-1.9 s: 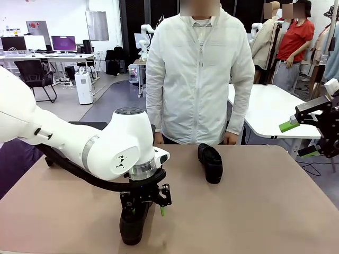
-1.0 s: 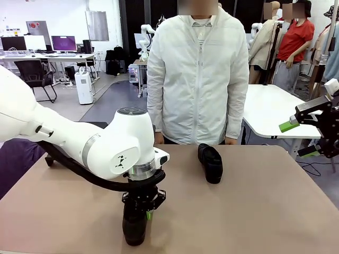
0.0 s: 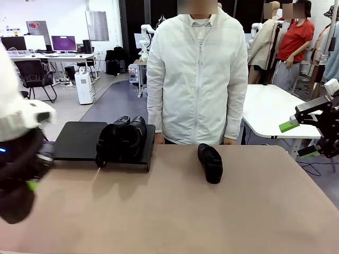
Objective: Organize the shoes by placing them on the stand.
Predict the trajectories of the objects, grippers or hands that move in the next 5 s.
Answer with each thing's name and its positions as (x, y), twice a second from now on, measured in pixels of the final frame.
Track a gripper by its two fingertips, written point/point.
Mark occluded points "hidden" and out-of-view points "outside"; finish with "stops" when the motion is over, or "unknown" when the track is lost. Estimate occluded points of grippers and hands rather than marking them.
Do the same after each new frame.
black leather shoe: (27, 183) (16, 183) (22, 178) (35, 140) (57, 121) (67, 129) (66, 134) stops
robot's left gripper: (34, 188)/(32, 188) (20, 188)/(18, 188) (23, 190)/(21, 190) (42, 140)/(41, 140) (64, 122)/(63, 122) (74, 133)/(74, 133) (70, 135)/(69, 135) (69, 136)/(66, 135) (74, 131)/(61, 130) (71, 119)/(47, 118) (58, 108)/(40, 119)

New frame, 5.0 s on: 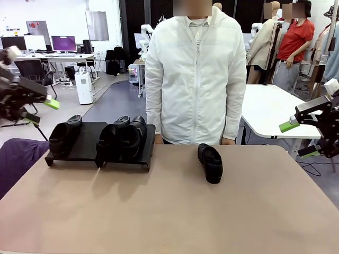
robot's left gripper: (58, 108)/(40, 119) (30, 153)/(17, 172) (29, 147)/(17, 167) stops
robot's right gripper: (298, 155)/(281, 130) (298, 155)/(281, 130) (298, 155)/(281, 130) (298, 155)/(281, 130) (298, 155)/(281, 130) (280, 149)/(261, 130) (225, 145)/(204, 140) (219, 148)/(199, 146) (212, 155)/(192, 154) (212, 163)/(193, 163) (207, 164)/(195, 164)

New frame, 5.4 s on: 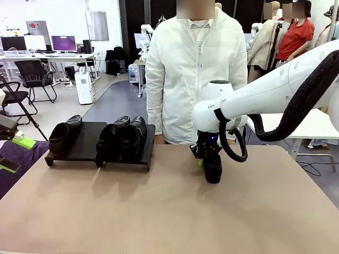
black leather shoe: (211, 163) (224, 171) (237, 179) (249, 187) (244, 188) (171, 210) (157, 209) (154, 214) stops
robot's right gripper: (204, 165)/(200, 165) (212, 156)/(211, 156) (233, 171)/(232, 171) (240, 186)/(239, 186) (232, 188)/(231, 188) (165, 209)/(164, 209) (146, 210)/(145, 210) (147, 211)/(138, 210) (179, 185)/(155, 182) (274, 158)/(253, 133) (338, 172)/(319, 140)

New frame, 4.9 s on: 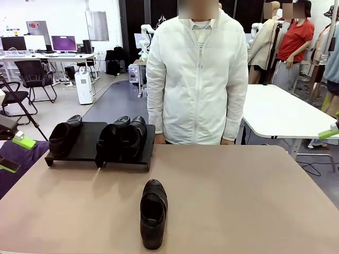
black leather shoe: (154, 214) (154, 214) (154, 214) (154, 214) (154, 214) (154, 214) (154, 214) (154, 214) (154, 214) (154, 214) (152, 206)
robot's left gripper: (32, 147)/(18, 167) (32, 147)/(18, 167) (32, 147)/(18, 167) (32, 147)/(18, 167) (78, 155)/(54, 174) (146, 176)/(118, 185) (150, 185)/(122, 192) (157, 218)/(129, 222) (152, 218)/(124, 222) (147, 220)/(132, 222) (142, 215)/(140, 215)

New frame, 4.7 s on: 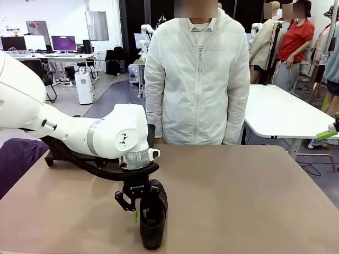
black leather shoe: (154, 214) (151, 201) (121, 163) (41, 159) (46, 159) (53, 152) (68, 117) (85, 116) (87, 125) (88, 132) (88, 136)
robot's left gripper: (145, 219)/(136, 220) (142, 205)/(141, 205) (107, 160)/(105, 160) (25, 169)/(23, 169) (29, 170)/(28, 170) (34, 162)/(32, 162) (56, 125)/(56, 125) (74, 126)/(73, 126) (78, 133)/(78, 133) (78, 138)/(78, 138) (82, 135)/(74, 136)

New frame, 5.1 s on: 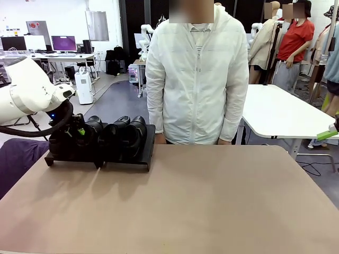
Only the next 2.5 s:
robot's left gripper: (83, 133)/(73, 134) (87, 123)/(69, 125) (79, 120)/(64, 128) (12, 137)/outside (1, 140)/outside (3, 138)/outside

